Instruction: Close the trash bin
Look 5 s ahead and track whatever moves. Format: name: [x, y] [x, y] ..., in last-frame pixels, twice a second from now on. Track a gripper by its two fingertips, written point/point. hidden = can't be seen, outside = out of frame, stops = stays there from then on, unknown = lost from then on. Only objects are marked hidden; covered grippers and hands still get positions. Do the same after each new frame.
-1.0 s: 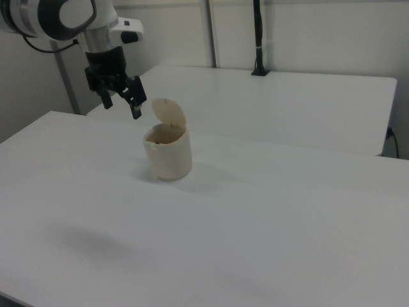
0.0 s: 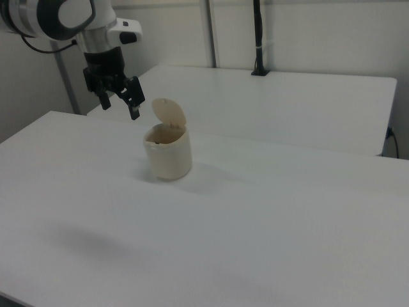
gripper: [135, 118]/[109, 109] [143, 108]/[115, 102] [151, 89]/[138, 72] [148, 89]/[151, 66] [169, 68]/[170, 66] [161, 83]/[162, 83] [165, 94]/[165, 94] [169, 101]/[169, 101] [168, 109]/[168, 109] [160, 124]/[160, 124] [156, 135]/[156, 135]

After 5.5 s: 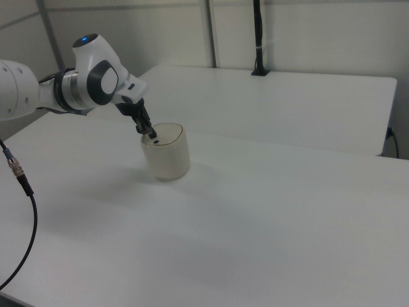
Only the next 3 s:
gripper: [154, 137]/[154, 136] [154, 137]/[154, 137] [156, 138]/[156, 138] [158, 139]/[158, 139] [162, 138]/[162, 138] [154, 122]/[154, 122] [136, 104]/[136, 103]

